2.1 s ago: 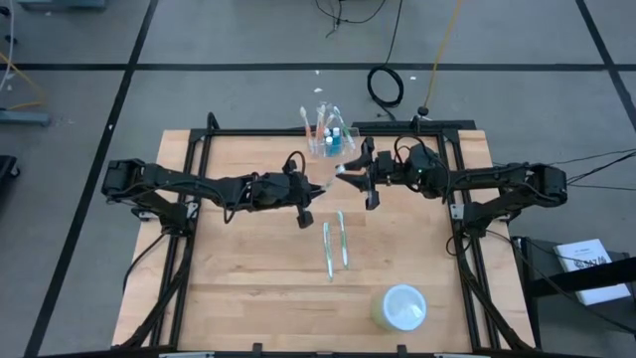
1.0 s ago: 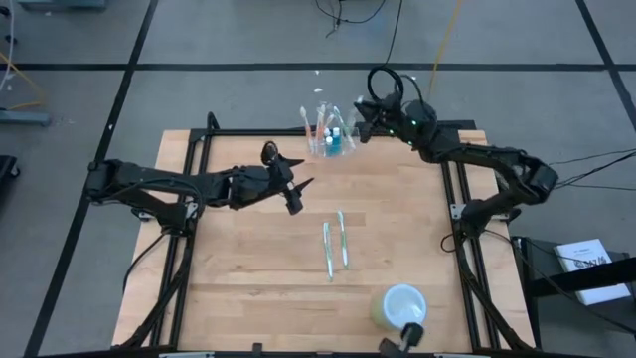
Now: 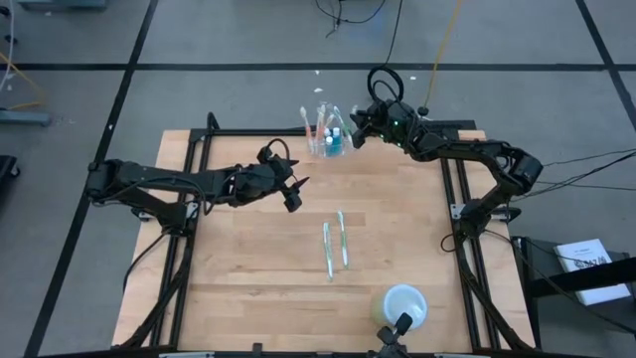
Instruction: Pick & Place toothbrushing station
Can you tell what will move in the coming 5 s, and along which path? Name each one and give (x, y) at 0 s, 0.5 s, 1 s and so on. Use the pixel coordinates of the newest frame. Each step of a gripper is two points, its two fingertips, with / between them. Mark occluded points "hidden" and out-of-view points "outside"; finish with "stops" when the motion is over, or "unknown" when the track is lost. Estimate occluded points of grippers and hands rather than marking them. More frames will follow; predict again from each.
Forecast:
green and white toothbrush: (328, 251) (328, 251) (328, 251) (324, 253) (321, 256) (312, 252) (296, 240) (289, 233) (295, 235) (308, 204) (330, 179)
robot's left gripper: (299, 160)/(309, 176) (298, 161)/(308, 177) (313, 194)/(319, 209) (325, 224)/(332, 237) (315, 232)/(326, 242) (298, 217)/(305, 227) (283, 215)/(292, 222) (274, 239)/(289, 247) (283, 245)/(290, 249) (296, 210)/(296, 211) (327, 180)/(327, 180)
robot's right gripper: (350, 115)/(353, 112) (350, 108)/(359, 100) (359, 120)/(367, 109) (359, 124)/(366, 113) (359, 124)/(366, 114) (359, 124)/(366, 114) (359, 125)/(366, 114) (359, 125)/(366, 115) (359, 128)/(366, 117) (361, 131)/(368, 120) (361, 156)/(362, 143)

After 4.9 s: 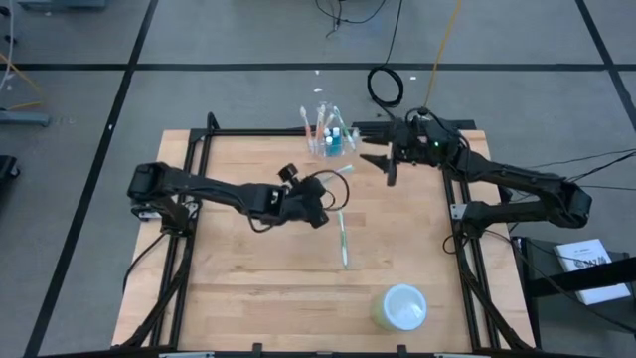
green and white toothbrush: (327, 180) (341, 176) (342, 179) (342, 180) (342, 180) (348, 155) (352, 127) (348, 127) (348, 132) stops
robot's left gripper: (319, 182)/(319, 183) (338, 178)/(338, 179) (339, 183)/(339, 183) (340, 184)/(340, 185) (340, 185)/(340, 185) (336, 178)/(340, 192) (312, 171)/(318, 190) (310, 174)/(317, 192) (308, 173)/(315, 191) stops
robot's right gripper: (361, 152)/(363, 140) (360, 160)/(361, 147) (359, 175)/(358, 159) (350, 179)/(349, 160) (350, 173)/(349, 165) (351, 160)/(351, 159) (361, 109)/(361, 108) (351, 104)/(351, 104) (352, 114)/(352, 114) (348, 119)/(350, 118) (345, 119)/(353, 110)

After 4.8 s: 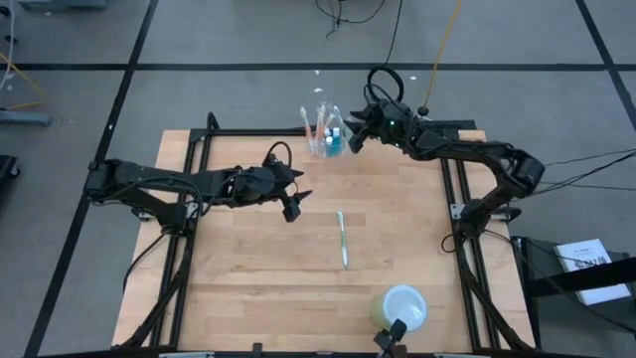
green and white toothbrush: (343, 240) (343, 240) (340, 240) (337, 241) (321, 239) (296, 234) (299, 222) (302, 210) (307, 196) (319, 182) (326, 183)
robot's left gripper: (304, 172)/(312, 190) (305, 178)/(313, 194) (330, 217)/(335, 230) (346, 243)/(350, 255) (307, 235)/(314, 250) (287, 229)/(301, 240) (282, 241)/(296, 249) (289, 240)/(291, 242) (297, 196)/(297, 196) (312, 186)/(312, 186) (325, 189)/(325, 189)
robot's right gripper: (344, 120)/(350, 114) (353, 112)/(361, 101) (358, 122)/(366, 110) (357, 125)/(364, 114) (357, 124)/(364, 113) (357, 124)/(364, 112) (357, 123)/(364, 112) (357, 125)/(364, 113) (358, 127)/(365, 116) (359, 131)/(365, 120) (360, 134)/(366, 123)

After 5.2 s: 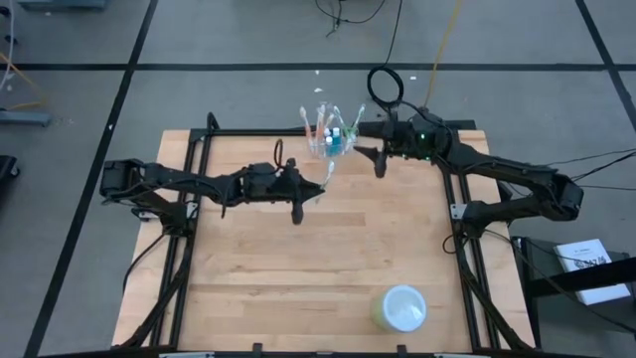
green and white toothbrush: (325, 183) (325, 183) (325, 183) (325, 183) (324, 184) (325, 183) (326, 179) (335, 157) (349, 123) (349, 121) (347, 128)
robot's left gripper: (325, 189)/(325, 189) (325, 189)/(325, 189) (325, 189)/(325, 190) (325, 189)/(325, 190) (324, 190)/(324, 191) (324, 190)/(324, 191) (319, 183)/(322, 197) (280, 166)/(285, 185) (240, 160)/(249, 179) (236, 167)/(244, 185) (237, 170)/(244, 187)
robot's right gripper: (355, 144)/(359, 133) (344, 171)/(344, 156) (332, 171)/(331, 156) (325, 174)/(324, 159) (325, 172)/(323, 162) (325, 170)/(325, 168) (327, 168)/(327, 168) (336, 151)/(336, 151) (353, 110)/(354, 109) (357, 103)/(357, 103) (350, 116)/(350, 116)

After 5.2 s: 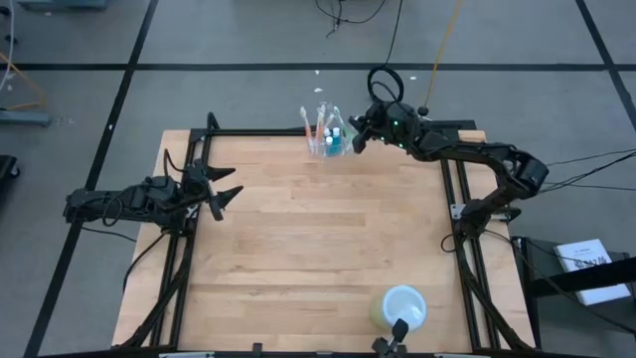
robot's right gripper: (350, 119)/(350, 118) (348, 120)/(349, 119) (346, 117)/(353, 111) (352, 116)/(359, 110) (352, 115)/(358, 109) (381, 131)/(386, 124) (403, 167)/(407, 158) (407, 179)/(410, 170) (400, 199)/(399, 190) stops

